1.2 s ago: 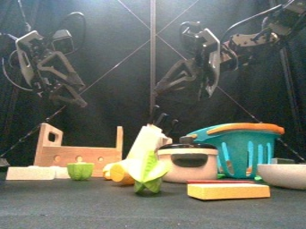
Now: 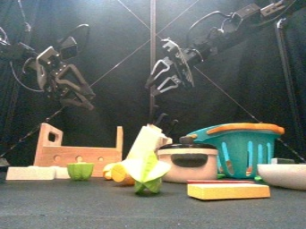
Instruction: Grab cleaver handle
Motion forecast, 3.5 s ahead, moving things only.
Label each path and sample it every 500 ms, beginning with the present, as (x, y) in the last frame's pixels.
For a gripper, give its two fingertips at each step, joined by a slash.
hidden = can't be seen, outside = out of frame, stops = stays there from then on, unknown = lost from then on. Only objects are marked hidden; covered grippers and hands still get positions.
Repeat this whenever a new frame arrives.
toy cleaver with black handle: (151, 130) (151, 130) (151, 130) (150, 130) (150, 130) (152, 128) (155, 124) (157, 121)
left gripper: (94, 96)/(93, 109) (92, 98)/(90, 111) (92, 98)/(90, 111) (92, 99)/(90, 112) stops
right gripper: (146, 87)/(153, 95) (148, 96)/(156, 107) (149, 110)/(157, 118) (151, 113)/(157, 116) (153, 114)/(157, 115) (154, 113)/(157, 114) (157, 107)/(159, 109) (158, 104)/(161, 106)

